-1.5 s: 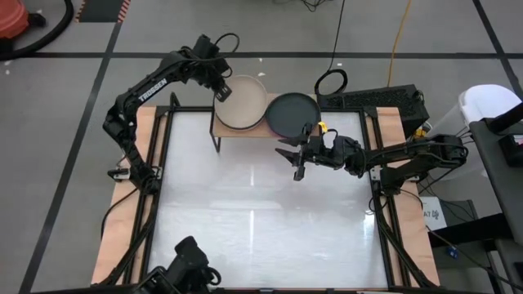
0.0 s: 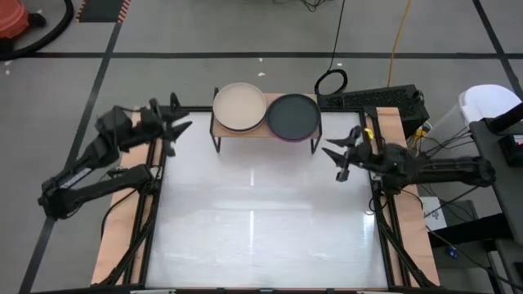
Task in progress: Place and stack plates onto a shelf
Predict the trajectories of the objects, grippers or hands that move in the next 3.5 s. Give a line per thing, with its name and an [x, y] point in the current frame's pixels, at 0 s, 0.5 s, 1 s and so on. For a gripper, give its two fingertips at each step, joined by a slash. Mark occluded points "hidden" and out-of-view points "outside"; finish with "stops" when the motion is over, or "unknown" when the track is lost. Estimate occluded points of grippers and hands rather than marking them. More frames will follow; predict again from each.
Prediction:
robot's left gripper: [190, 112]/[193, 121] [188, 131]/[191, 139] [198, 140]/[200, 147] stops
robot's right gripper: [321, 147]/[324, 140] [330, 152]/[331, 147] [329, 161]/[329, 160] stops

